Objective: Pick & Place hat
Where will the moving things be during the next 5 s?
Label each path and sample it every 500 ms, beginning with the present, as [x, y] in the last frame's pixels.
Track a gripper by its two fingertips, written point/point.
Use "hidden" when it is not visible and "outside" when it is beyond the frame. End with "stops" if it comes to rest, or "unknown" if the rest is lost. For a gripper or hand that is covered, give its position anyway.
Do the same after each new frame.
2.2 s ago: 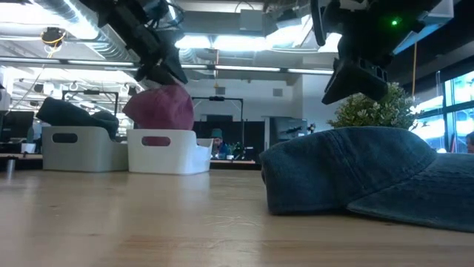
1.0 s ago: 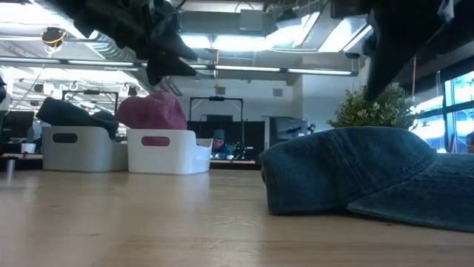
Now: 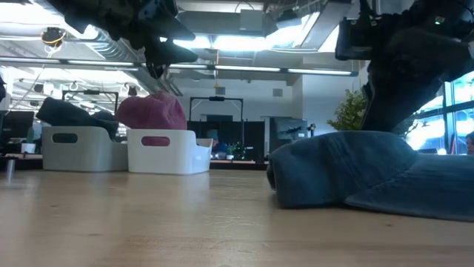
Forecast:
blue denim cap: [372, 174] [372, 174] [372, 174] [345, 146] [300, 98] [268, 68] [258, 63] [248, 58] [202, 75] [140, 58] [112, 48]
robot's left gripper: [197, 57]/[194, 40] [197, 58]/[194, 42] [196, 60]/[193, 43] [196, 60]/[193, 43] [197, 68]/[199, 46] [198, 61]/[197, 41] [206, 43]/[203, 21] [206, 35]/[204, 25] [201, 38]/[201, 34] [164, 7]/[165, 4] [120, 11]/[122, 9]
robot's right gripper: [358, 143]/[356, 144] [369, 149]/[370, 150] [363, 150]/[365, 152] [347, 155]/[347, 155] [295, 78]/[295, 78] [260, 27]/[260, 27] [247, 13]/[247, 13] [246, 15]/[246, 15] [242, 18]/[244, 20] [283, 61]/[288, 56] [313, 106]/[318, 99]

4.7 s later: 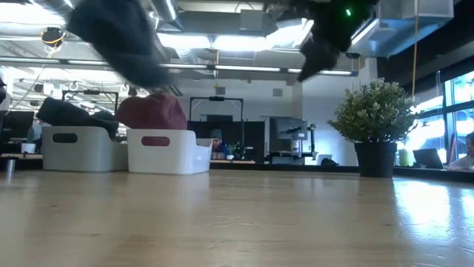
blue denim cap: [118, 39] [107, 55] [106, 69] [106, 82] [107, 87] [105, 85] [101, 88] [94, 94] [93, 92] [90, 92] [87, 102]
robot's left gripper: [132, 6]/[134, 4] [121, 21]/[124, 20] [123, 42]/[125, 41] [132, 57]/[134, 56] [132, 63]/[134, 63] [127, 56]/[129, 55] [128, 55]/[131, 55] [114, 71]/[116, 71] [113, 68]/[115, 68] [110, 65]/[112, 65] [92, 84]/[95, 85]
robot's right gripper: [298, 81]/[303, 76] [319, 113]/[324, 106] [318, 113]/[324, 106] [317, 113]/[323, 106] [317, 112]/[322, 106] [314, 111]/[320, 105] [312, 111]/[318, 105] [310, 110]/[316, 105] [307, 111]/[314, 106] stops

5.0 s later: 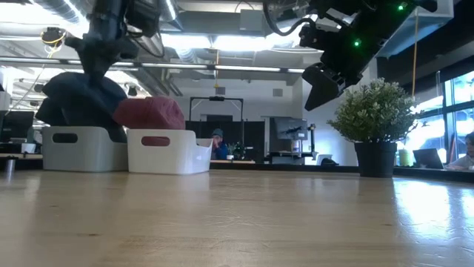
robot's left gripper: [92, 84]/[95, 85] [86, 77]/[90, 79] [110, 41]/[112, 38] [120, 33]/[116, 24] [141, 52]/[138, 46] [130, 68]/[125, 63] [126, 67]/[121, 62] [126, 69]/[123, 64] [129, 65]/[126, 61] stops
robot's right gripper: [306, 110]/[313, 105] [306, 110]/[313, 105] [300, 105]/[307, 101] [283, 89]/[291, 88] [271, 113]/[279, 113] [283, 88]/[286, 95] [303, 73]/[305, 81] [338, 74]/[337, 84] [345, 74]/[344, 81] [359, 52]/[356, 59] [372, 32]/[367, 42]

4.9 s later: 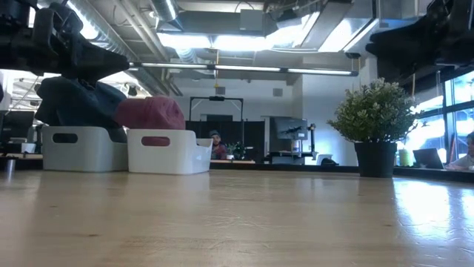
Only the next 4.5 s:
robot's right gripper: [369, 39]/[365, 47] [385, 14]/[379, 26] [375, 47]/[377, 55] [375, 47]/[377, 55] [375, 47]/[377, 55] [375, 47]/[377, 55] [372, 59]/[375, 65] [386, 37]/[377, 46] [384, 49]/[376, 57] [383, 54]/[375, 61]

